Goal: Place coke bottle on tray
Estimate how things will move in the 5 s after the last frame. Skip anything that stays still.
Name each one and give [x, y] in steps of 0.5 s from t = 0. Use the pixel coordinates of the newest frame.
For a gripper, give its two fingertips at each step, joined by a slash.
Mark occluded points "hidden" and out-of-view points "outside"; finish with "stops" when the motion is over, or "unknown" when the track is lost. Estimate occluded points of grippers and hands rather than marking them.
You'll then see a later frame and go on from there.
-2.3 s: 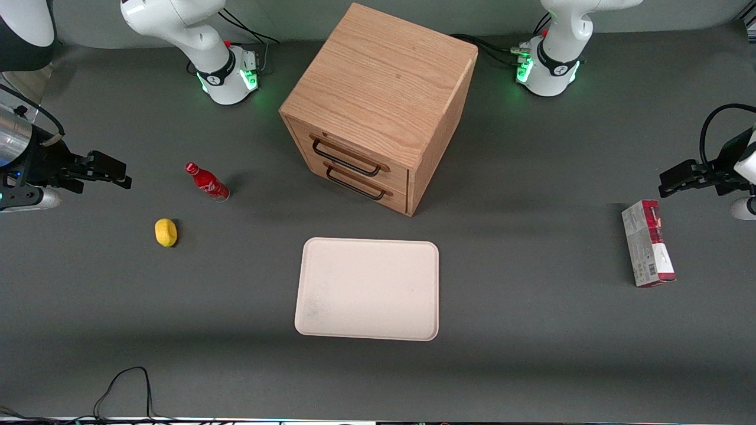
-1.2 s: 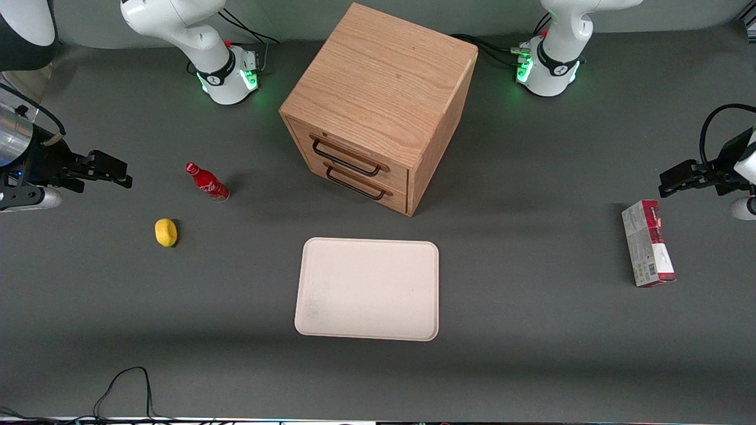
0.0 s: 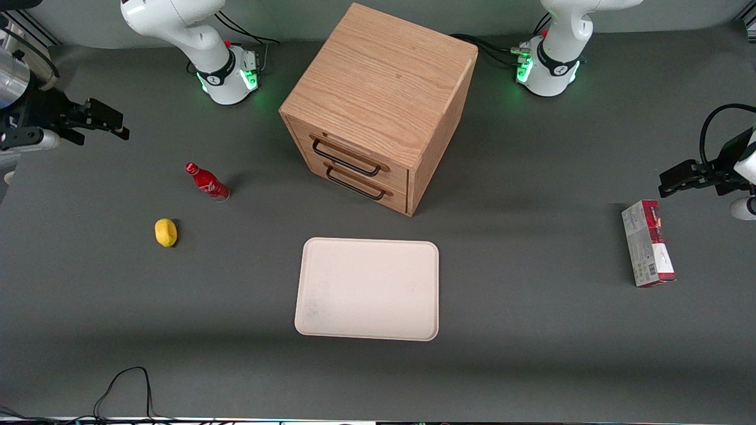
red coke bottle: [209, 183] [209, 183] [209, 183] [209, 183] [209, 183] [209, 183] [209, 183] [209, 183] [209, 183] [215, 179] [196, 171]
gripper: [86, 141]/[127, 136] [118, 131]/[156, 126] [134, 139]/[171, 135] [158, 148]/[192, 143] [155, 156]/[187, 151] [168, 160]/[199, 154] [175, 168]/[205, 162] [178, 172]/[207, 167] [189, 172]/[201, 170] [197, 171]/[207, 169] [180, 162]/[191, 161]

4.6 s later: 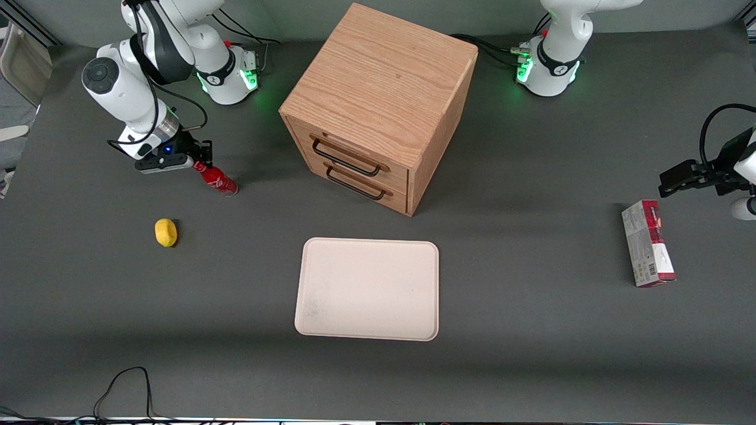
red coke bottle: [217, 178] [189, 169] [157, 149] [161, 172] [226, 239] [277, 278] [312, 303] stops
gripper: [199, 168]/[209, 167] [169, 158]/[181, 156] [128, 131]/[143, 128] [127, 155]/[142, 151] [197, 233]/[212, 229] [256, 283]/[269, 278] [295, 298]/[307, 293] [292, 306]/[304, 301] [292, 306]/[304, 301] [299, 303]/[310, 299] [298, 303]/[310, 299]

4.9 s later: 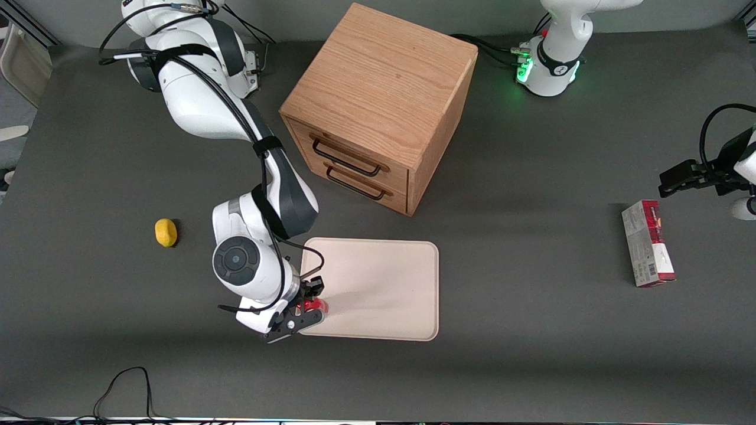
gripper: [298, 303]/[310, 299] [289, 308]/[317, 296] [285, 308]/[320, 295] [265, 306]/[302, 292] [197, 277]/[236, 263] [147, 232]/[187, 221] [116, 220]/[158, 209] [104, 219]/[147, 210] [92, 204]/[136, 199] [94, 194]/[136, 190] [94, 194]/[137, 190]

